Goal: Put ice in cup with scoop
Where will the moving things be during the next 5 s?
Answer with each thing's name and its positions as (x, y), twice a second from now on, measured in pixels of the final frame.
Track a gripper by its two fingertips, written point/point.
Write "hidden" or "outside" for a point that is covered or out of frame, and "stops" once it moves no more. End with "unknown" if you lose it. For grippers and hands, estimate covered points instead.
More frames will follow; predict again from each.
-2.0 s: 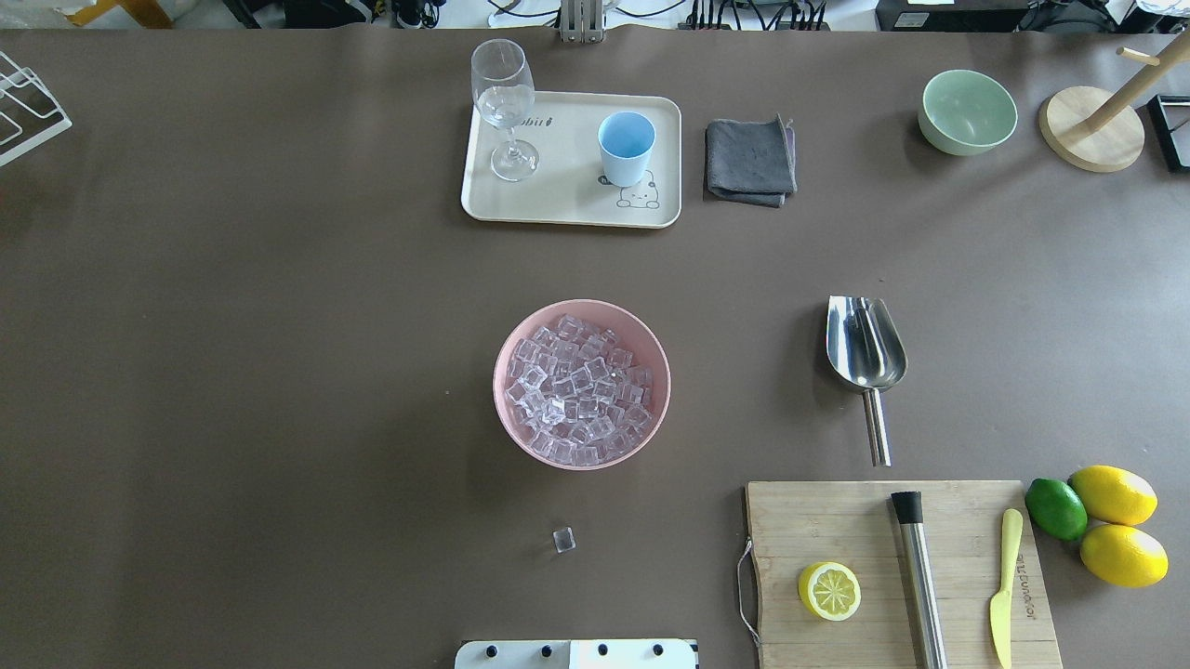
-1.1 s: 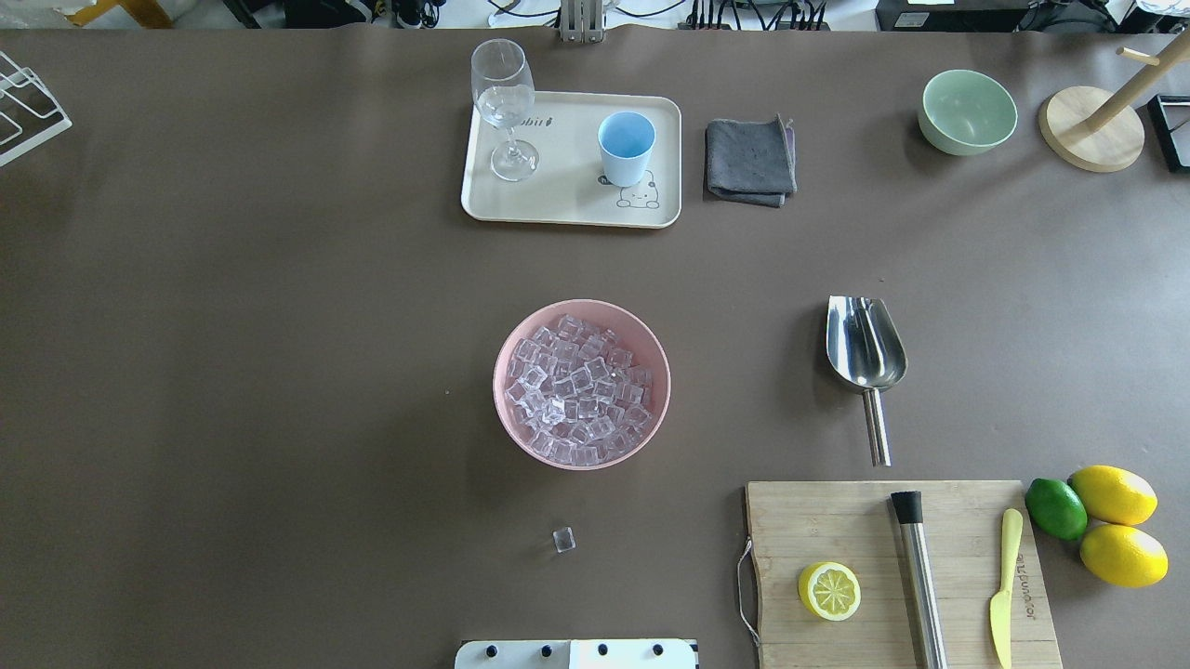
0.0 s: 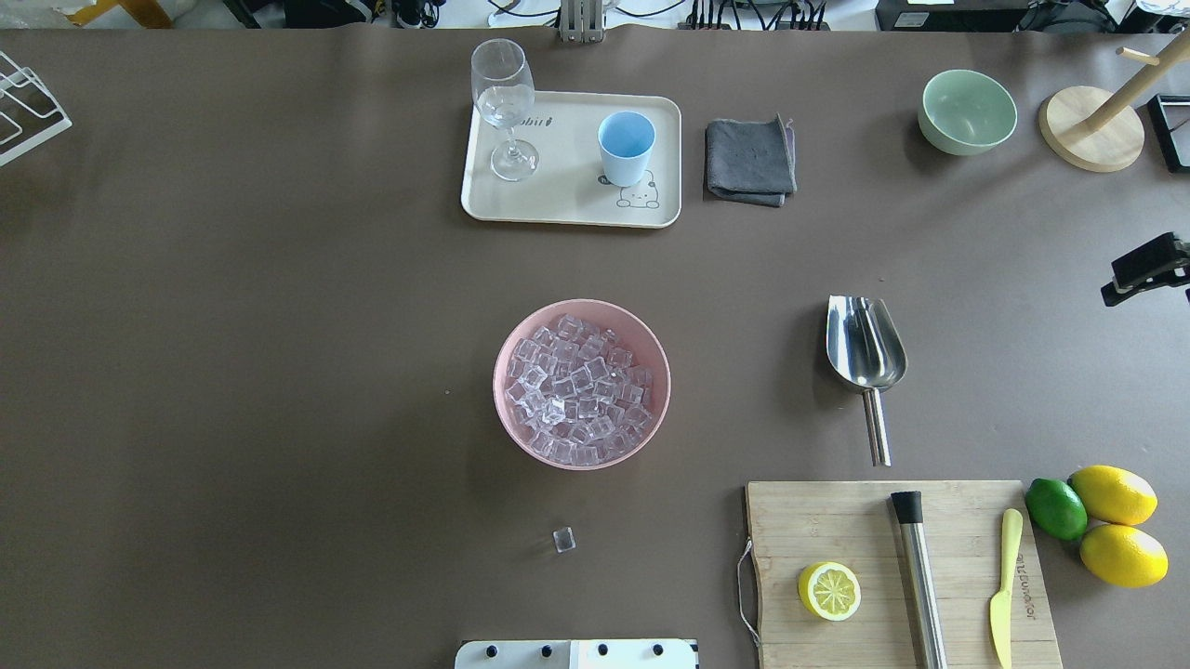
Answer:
metal scoop: (868, 364) (868, 364) (868, 364) (868, 364) (867, 364) (866, 364) (866, 363) (907, 292) (929, 242) (936, 227) (939, 224)
robot's left gripper: outside outside/(43, 299) (128, 264)/(157, 319) (217, 274)/(238, 337) (279, 284)/(296, 351) (311, 293)/(326, 361) (370, 334)/(375, 406) (404, 367)/(404, 438) (426, 366)/(425, 438) (441, 359)/(441, 431) (457, 355)/(461, 429)
robot's right gripper: (1056, 316)/(1134, 320) (910, 376)/(989, 381) (856, 443)/(933, 444) (840, 455)/(913, 456) (839, 458)/(909, 460) (856, 463)/(887, 464) (864, 461)/(880, 461) (902, 409)/(920, 409) (969, 334)/(986, 328) (998, 327)/(1013, 317) (1046, 305)/(1059, 292)

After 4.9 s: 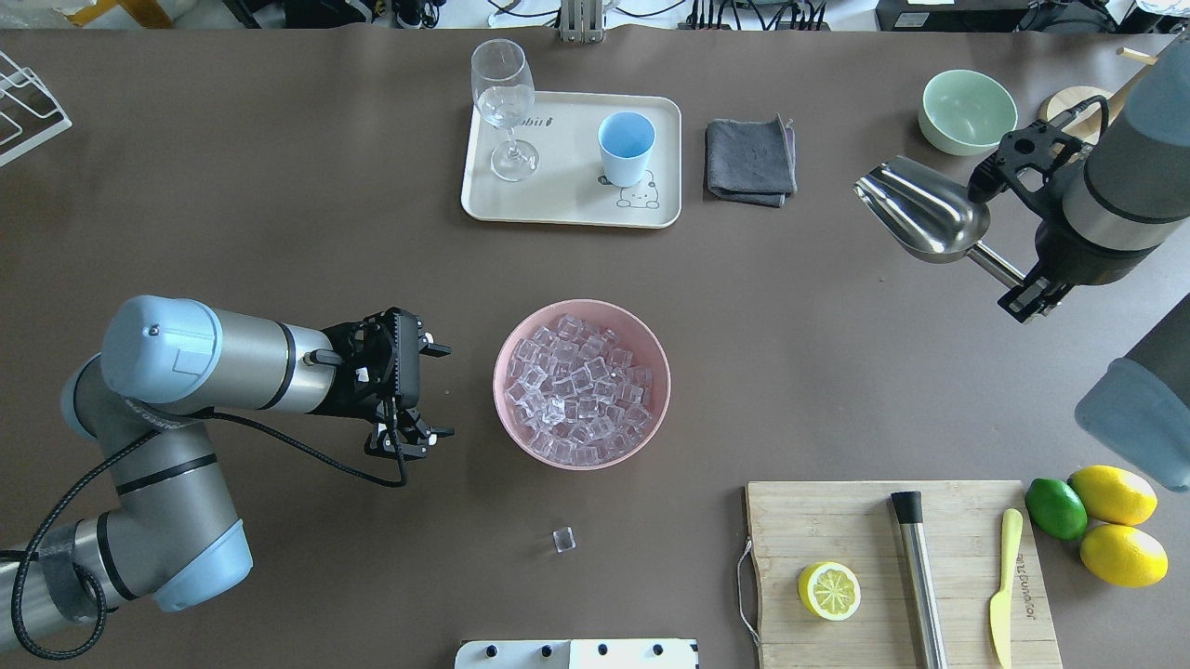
metal scoop: (939, 223) (940, 227) (914, 245) (850, 286) (787, 326) (741, 347) (699, 366) (678, 377) (669, 381) (666, 381) (656, 384)
robot's left gripper: (454, 356)/(458, 430) (462, 357)/(469, 432) (461, 364)/(467, 438) (459, 365)/(467, 438) (466, 364)/(473, 436) (474, 365)/(482, 436) (470, 368)/(477, 439) (466, 369)/(473, 440) stops
robot's right gripper: (1039, 306)/(1053, 293) (1062, 309)/(1074, 295) (998, 324)/(1009, 307) (940, 357)/(949, 338) (916, 382)/(923, 361) (885, 391)/(890, 369) (837, 385)/(841, 362) (808, 390)/(812, 367) (797, 402)/(800, 379) (787, 402)/(790, 380) (754, 411)/(757, 390)

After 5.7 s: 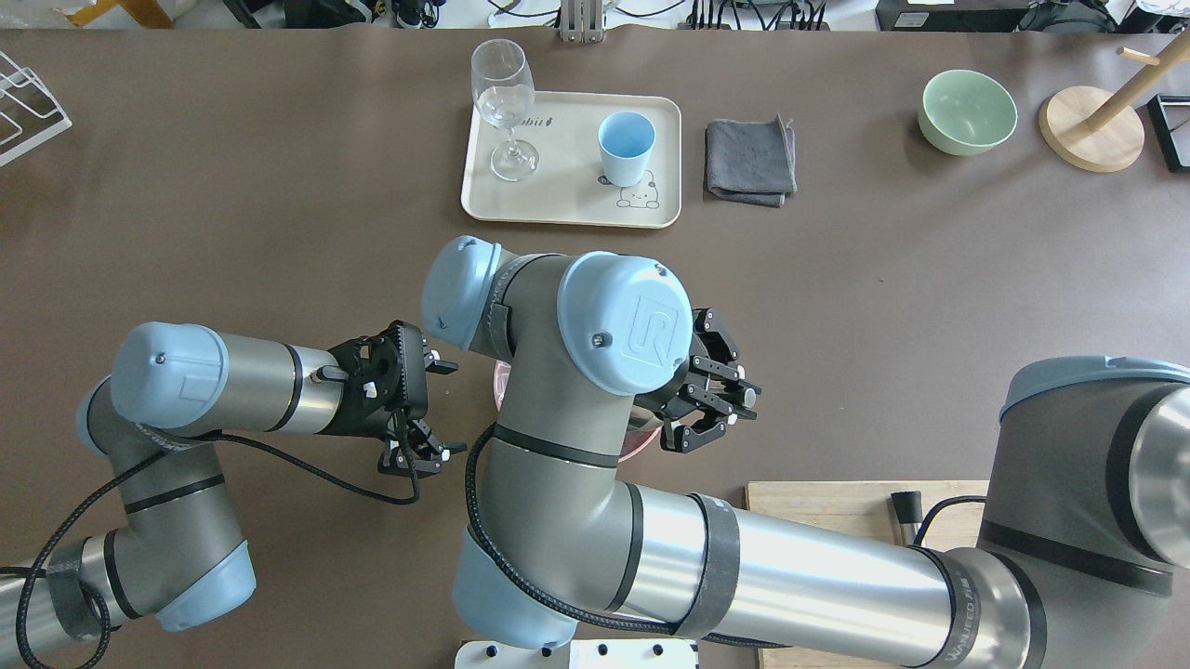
metal scoop: (643, 388) (636, 394) (628, 397) (615, 404) (614, 410) (612, 406) (608, 391) (605, 376) (601, 361) (599, 347) (603, 328)
heap of clear ice cubes: hidden (567, 396) (557, 396) (544, 398) (546, 405) (548, 402) (547, 384) (547, 368) (549, 353) (552, 338) (560, 318)
robot's right gripper: (750, 417)/(753, 398) (773, 425)/(775, 407) (754, 433)/(757, 416) (743, 441)/(746, 424) (737, 454)/(740, 437) (732, 461)/(734, 444) (734, 445)/(737, 428) (733, 403)/(735, 387) (725, 388)/(727, 371) (720, 378)/(723, 360) (723, 368)/(726, 351)

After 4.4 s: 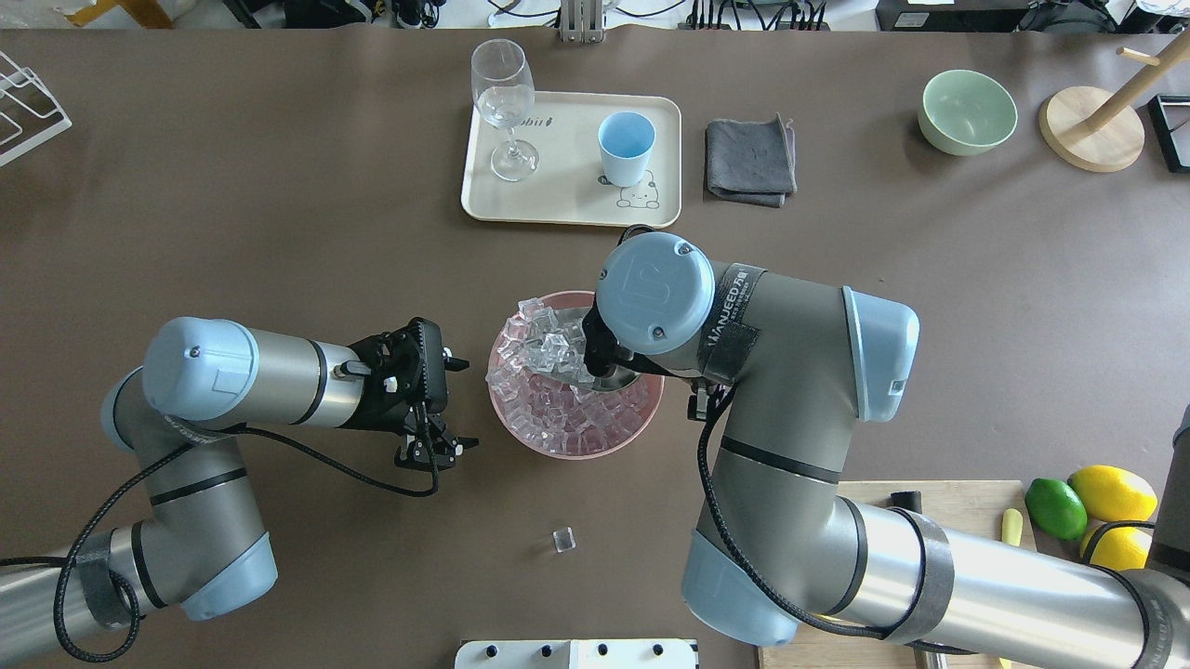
metal scoop: (599, 351) (600, 335) (612, 305) (633, 254) (658, 223) (699, 175) (706, 122) (687, 103) (681, 109) (669, 110) hidden
heap of clear ice cubes: (550, 342) (556, 326) (572, 294) (605, 237) (636, 205) (679, 155) (687, 110) (667, 98) (656, 122) (638, 138) hidden
robot's right gripper: (721, 380)/(723, 363) (721, 372)/(724, 354) (727, 360)/(731, 342) (734, 340)/(743, 325) (760, 306)/(773, 294) (786, 267)/(801, 258) (751, 229)/(767, 222) (723, 220)/(739, 213) (723, 244)/(739, 237) (712, 272)/(728, 265) (704, 269)/(720, 262)

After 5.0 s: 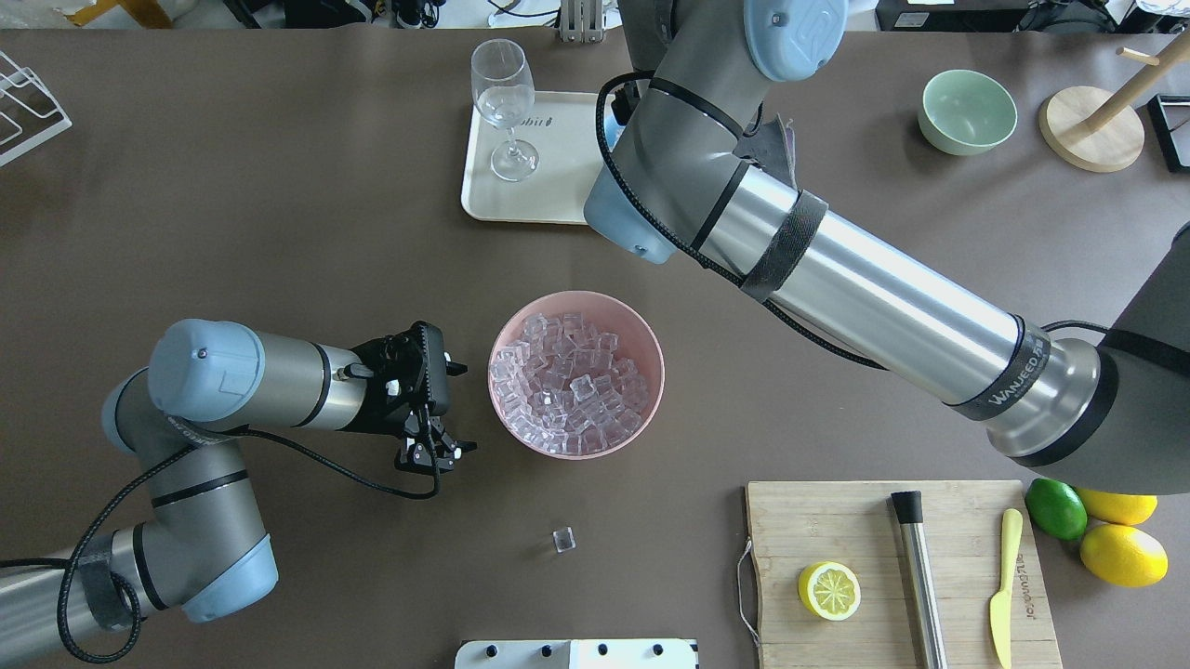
metal scoop: hidden hidden hidden hidden hidden hidden hidden hidden hidden (843, 224) (892, 248)
robot's left gripper: (463, 377)/(469, 447) (465, 380)/(471, 450) (465, 381)/(472, 451) (465, 382)/(472, 451) (466, 382)/(472, 452) (466, 382)/(473, 452) (466, 382)/(472, 452) (466, 382)/(473, 452) (466, 382)/(472, 452) (464, 376)/(471, 446) (412, 359)/(422, 431)
robot's right gripper: (704, 269)/(720, 262) (715, 261)/(731, 253) (701, 239)/(717, 231) (703, 238)/(720, 231) (710, 240)/(726, 233) (718, 229)/(736, 221) (728, 251)/(745, 242) (728, 252)/(744, 244) (777, 268)/(793, 259) (894, 330)/(911, 324) (913, 357)/(931, 354)

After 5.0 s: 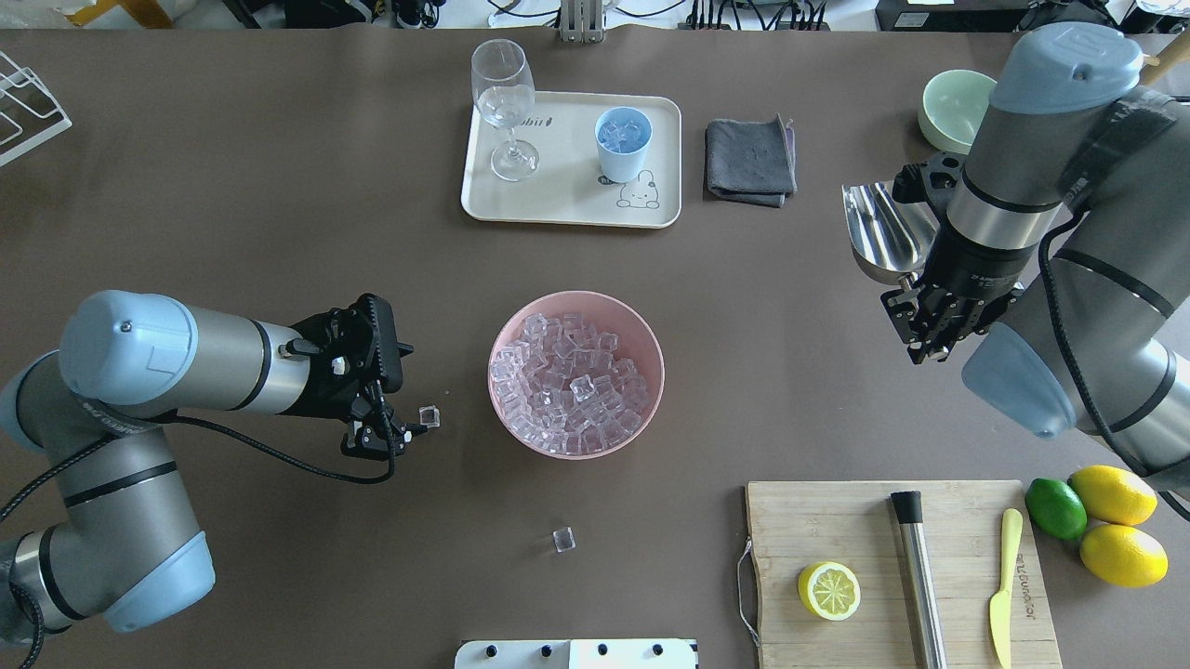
metal scoop: (894, 249) (894, 309) (868, 352) stops
robot's left gripper: (409, 358)/(420, 430) (341, 332)/(358, 403) (213, 290)/(244, 354) (66, 262)/(115, 313) outside/(1, 291) outside outside outside outside stops
robot's right gripper: (913, 359)/(931, 357) (903, 418)/(921, 417) (873, 454)/(889, 454) (868, 459)/(884, 459) (852, 456)/(894, 456) (838, 437)/(910, 437) (880, 371)/(952, 369) (972, 322)/(1042, 308) (1037, 311)/(1110, 299) (1116, 297)/outside outside

